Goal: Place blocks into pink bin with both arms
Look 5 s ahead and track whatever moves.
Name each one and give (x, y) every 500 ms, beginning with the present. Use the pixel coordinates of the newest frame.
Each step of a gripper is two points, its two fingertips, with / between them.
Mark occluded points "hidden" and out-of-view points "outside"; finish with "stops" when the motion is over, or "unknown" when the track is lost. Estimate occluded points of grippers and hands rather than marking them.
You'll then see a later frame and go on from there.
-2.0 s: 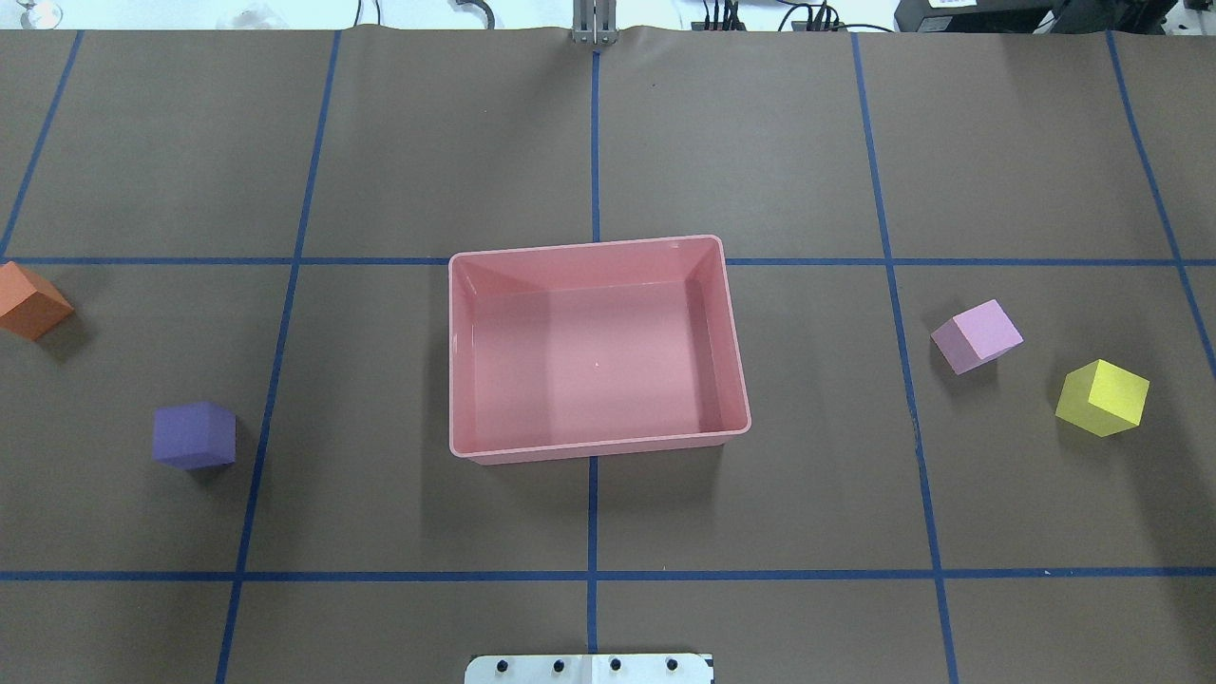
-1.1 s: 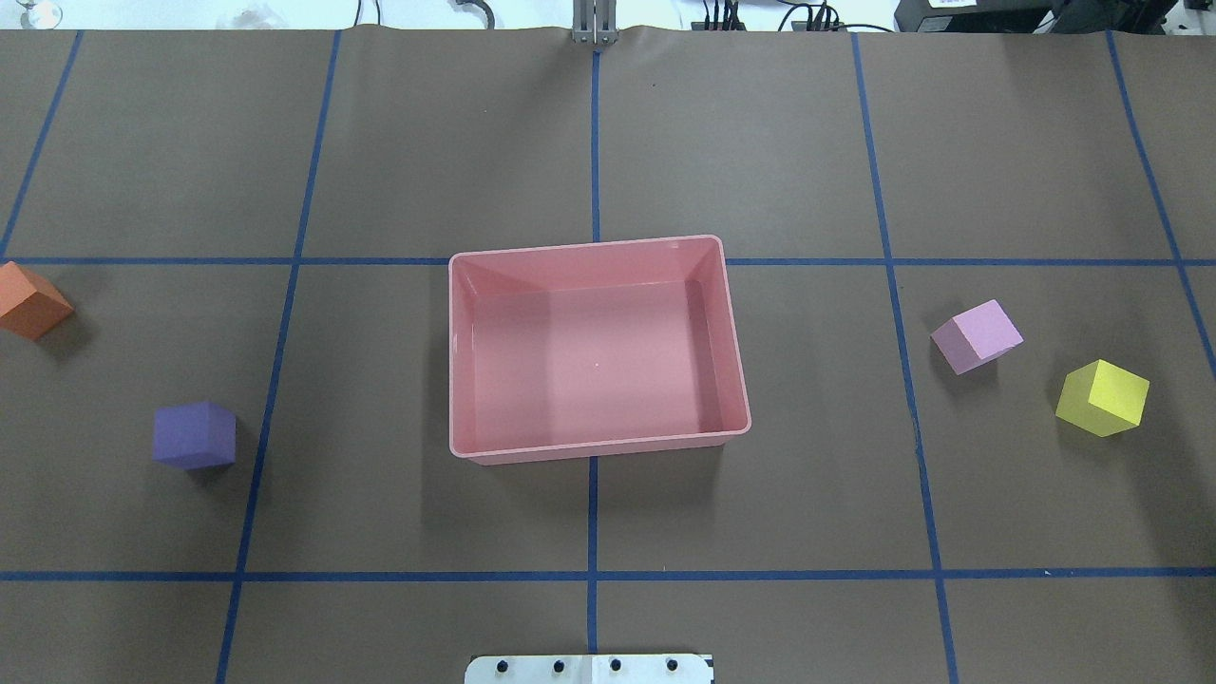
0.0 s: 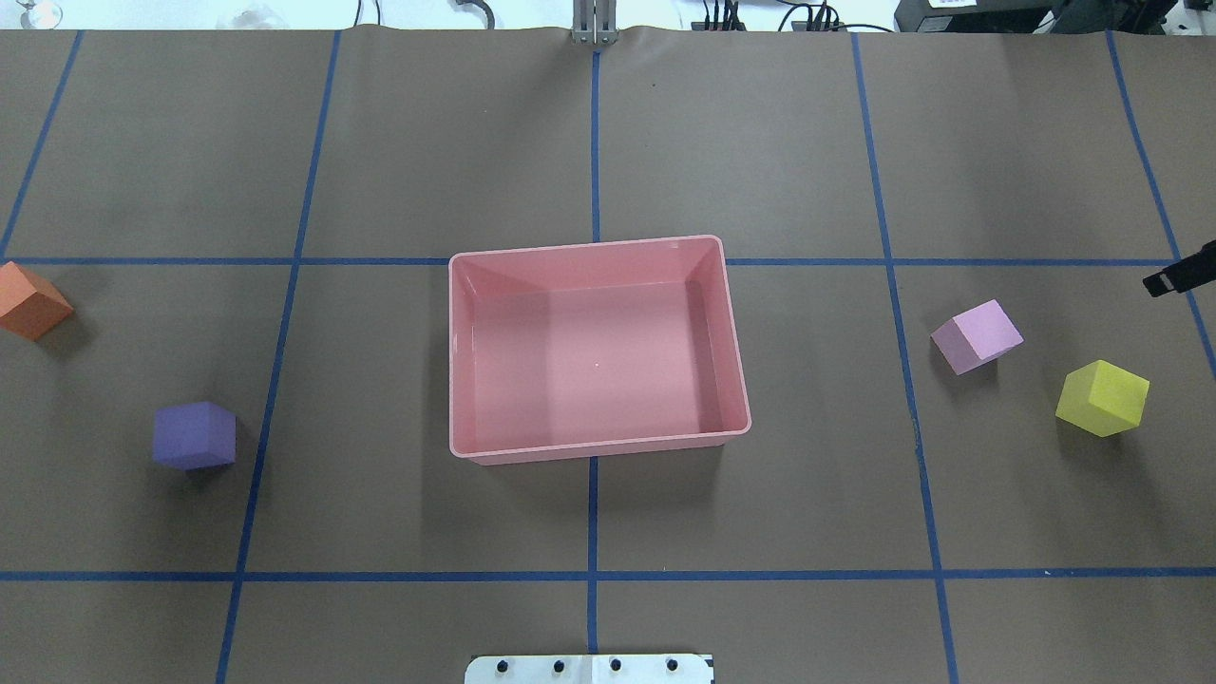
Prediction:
orange block: (30, 302) (30, 302) (30, 302) (30, 302) (33, 301) (52, 291) (140, 261) (259, 249) (444, 309) (536, 366) (554, 400)
robot's left gripper: outside outside outside outside/(9, 314) outside/(23, 323) (15, 282)/(36, 309) (64, 238)/(92, 259) (237, 250)/(276, 254) (447, 315)/(493, 313) (481, 344)/(551, 343) (265, 293)/(339, 319)
robot's right gripper: (1145, 288)/(1204, 259) (1110, 289)/(1169, 260) (1109, 289)/(1168, 260) (1110, 291)/(1169, 261) (1112, 292)/(1171, 263) (1113, 295)/(1172, 266) (1113, 295)/(1172, 266) (1114, 295)/(1173, 266) (1106, 294)/(1168, 269) (1069, 306)/(1133, 282) (1013, 321)/(1077, 296)

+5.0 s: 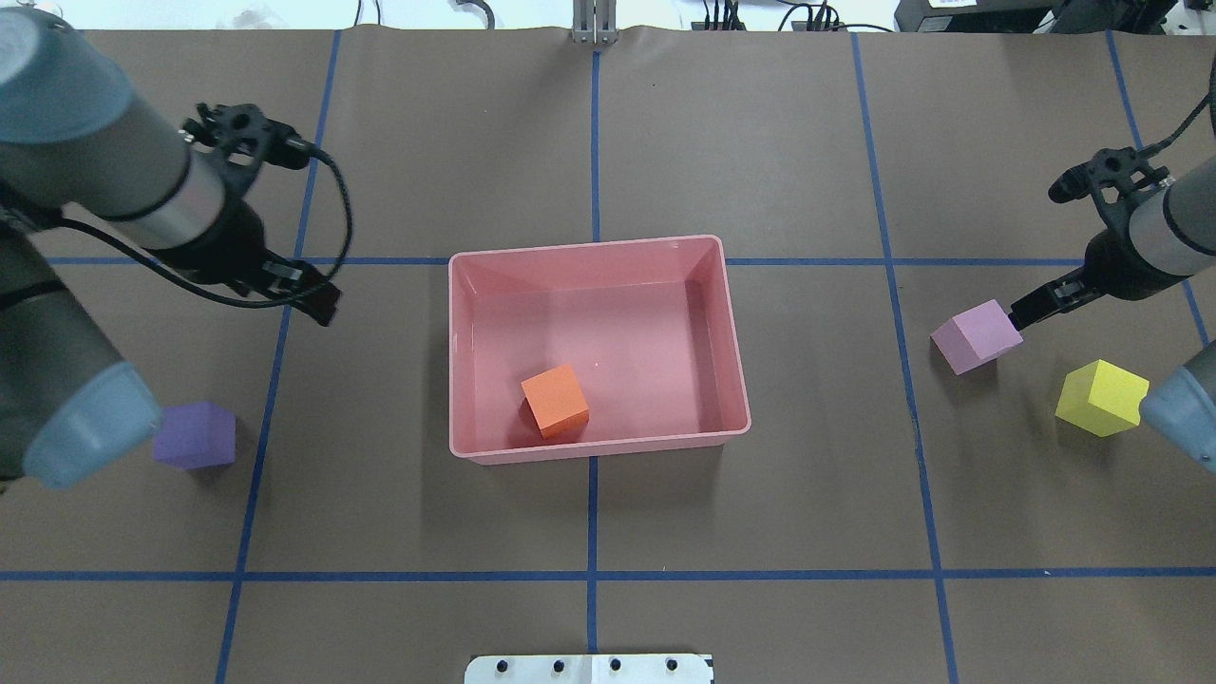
pink block: (977, 336) (977, 336) (977, 336) (975, 335) (962, 325) (929, 299) (771, 301) (670, 331) (650, 355) stops
robot's left gripper: (255, 290)/(329, 317) (46, 240)/(105, 280) (29, 237)/(87, 278) (28, 237)/(86, 278) (30, 238)/(88, 279) (31, 240)/(89, 280) (31, 243)/(96, 276) (69, 265)/(139, 289) (121, 328)/(187, 354) (120, 387)/(197, 386) (139, 415)/(216, 409)
robot's right gripper: (1011, 322)/(1074, 296) (957, 340)/(1017, 315) (950, 354)/(1010, 328) (951, 360)/(1009, 335) (931, 347)/(971, 330) (895, 323)/(939, 307) (728, 307)/(781, 307) (622, 324)/(681, 330) (613, 324)/(692, 330) (661, 264)/(743, 268) (733, 217)/(814, 215)

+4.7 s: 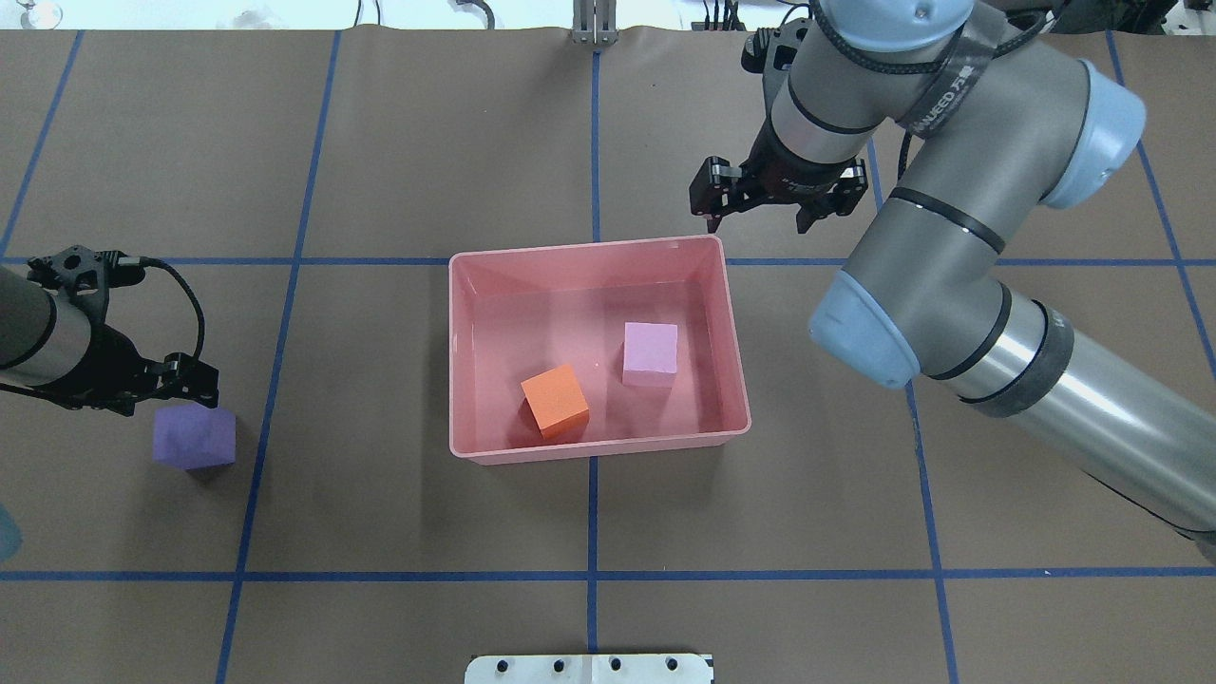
purple block: (194, 435) (194, 435) (204, 432) (250, 404) (360, 351) (479, 300) (515, 329) (526, 352) stops
robot's left gripper: (132, 403)/(210, 397) (149, 431)/(225, 427) (168, 444)/(237, 443) (216, 426)/(262, 425) (332, 362)/(381, 360) (461, 305)/(511, 299) (431, 294)/(511, 293) (318, 328)/(396, 342) (309, 332)/(386, 346) stops
robot's right gripper: (704, 230)/(786, 230) (750, 219)/(830, 214) (774, 222)/(853, 214) (825, 223)/(901, 207) (915, 259)/(986, 236) (994, 287)/(1060, 263) (1061, 326)/(1126, 298) (1107, 371)/(1169, 341) (1090, 399)/(1136, 353) (1102, 415)/(1134, 358) (1100, 426)/(1129, 371)

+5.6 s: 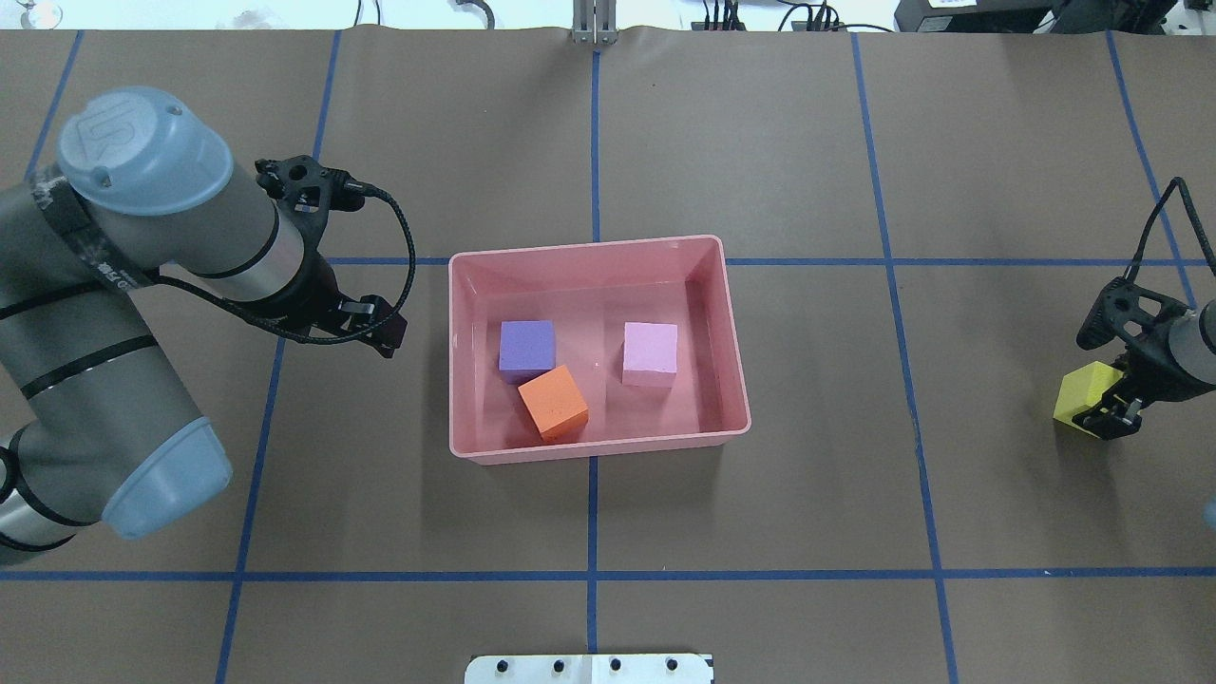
yellow block: (1096, 399) (1042, 382) (877, 334) (719, 306) (639, 353) (616, 395) stops
robot's left gripper: (308, 334)/(386, 348) (309, 334)/(386, 348) (309, 335)/(387, 349) (309, 336)/(386, 350) (309, 337)/(386, 351) (309, 337)/(387, 350) (285, 315)/(362, 331) (124, 268)/(198, 294) outside outside outside
robot's right gripper: (1074, 421)/(1097, 380) (1017, 397)/(1045, 369) (866, 320)/(906, 317) (681, 286)/(728, 300) (594, 292)/(671, 314) (579, 289)/(659, 312) (647, 270)/(728, 284) (814, 232)/(893, 226) (1034, 217)/(1107, 195) outside outside

